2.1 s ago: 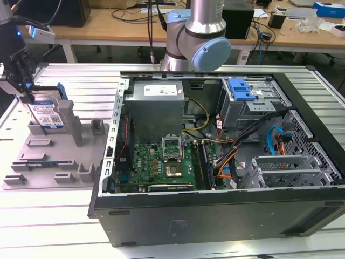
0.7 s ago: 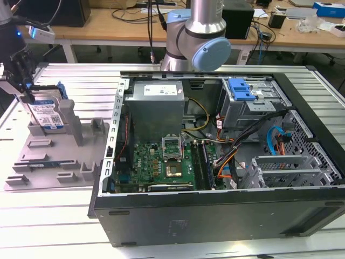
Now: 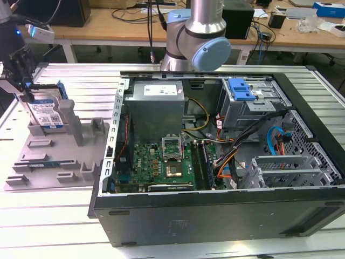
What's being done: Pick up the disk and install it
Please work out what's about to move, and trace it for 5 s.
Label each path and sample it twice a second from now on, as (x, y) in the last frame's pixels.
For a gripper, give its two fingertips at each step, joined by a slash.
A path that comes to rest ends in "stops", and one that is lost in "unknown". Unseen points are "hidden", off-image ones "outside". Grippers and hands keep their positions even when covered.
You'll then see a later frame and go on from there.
hard disk in blue caddy: (46, 108) (45, 106) (42, 100) (38, 93) (34, 86) (27, 70) (22, 57) (18, 47) (23, 47) (28, 47) (39, 50)
gripper: (36, 109)/(33, 116) (33, 106)/(31, 113) (30, 100)/(27, 108) (26, 93)/(22, 100) (21, 85)/(18, 92) (11, 68)/(7, 75) (5, 58)/(0, 64) outside outside (2, 42)/outside (18, 47)/(13, 54)

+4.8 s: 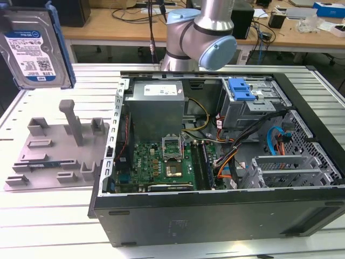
hard disk in blue caddy: (33, 49) (48, 52) (61, 56) (73, 58) (84, 61) (93, 63) (103, 65) (116, 68) (129, 71) (151, 75) (170, 79)
gripper: (14, 46)/(9, 53) (26, 48)/(21, 56) (45, 51)/(41, 59) (56, 53)/(52, 61) (66, 54)/(63, 62) (78, 56)/(75, 64) (87, 57)/(85, 66) (100, 59)/(99, 68) (114, 61)/(114, 70) (136, 63)/(136, 72) (154, 65)/(155, 75)

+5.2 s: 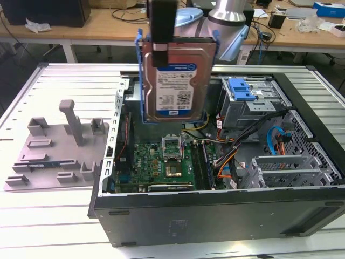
hard disk in blue caddy: (176, 80) (192, 83) (206, 86) (219, 89) (222, 89) (225, 90) stops
gripper: (160, 66)/(162, 75) (174, 68)/(177, 77) (187, 69)/(191, 79) (200, 71)/(205, 81) (205, 72)/(210, 82) stops

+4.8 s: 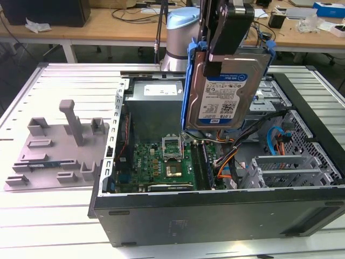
hard disk in blue caddy: (225, 89) (226, 91) (228, 93) (234, 95) (240, 98) (255, 102) (268, 105) (278, 107) (289, 109) (298, 110) (303, 111)
gripper: (207, 71)/(211, 81) (208, 73)/(211, 83) (209, 75)/(212, 86) (217, 76)/(221, 87) (223, 78)/(227, 89) (237, 81)/(242, 93) (253, 84)/(259, 96) (270, 86)/(278, 99) (279, 86)/(288, 99) (285, 87)/(294, 99) (292, 88)/(301, 100)

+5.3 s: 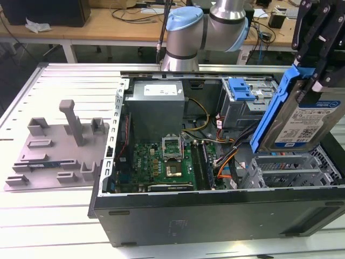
hard disk in blue caddy: (307, 112) (313, 113) (316, 113) (316, 113) (316, 113) (316, 116) (317, 118) (317, 120) (317, 121) (317, 122) (316, 124)
gripper: (294, 88)/(304, 100) (302, 88)/(313, 101) (302, 89)/(313, 101) (302, 89)/(312, 101) (302, 89)/(313, 101) (303, 91)/(314, 104) (305, 94)/(315, 106) (304, 95)/(315, 108) (303, 98)/(314, 110) (303, 100)/(314, 112) (302, 102)/(313, 114)

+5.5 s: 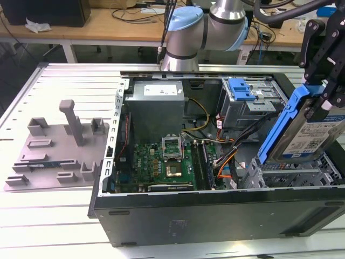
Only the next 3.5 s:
gripper: (302, 102)/(313, 114) (302, 102)/(312, 115) (301, 104)/(312, 116) (301, 105)/(311, 118) (301, 107)/(311, 119) (300, 109)/(310, 122) (300, 109)/(310, 121) (304, 101)/(314, 113)

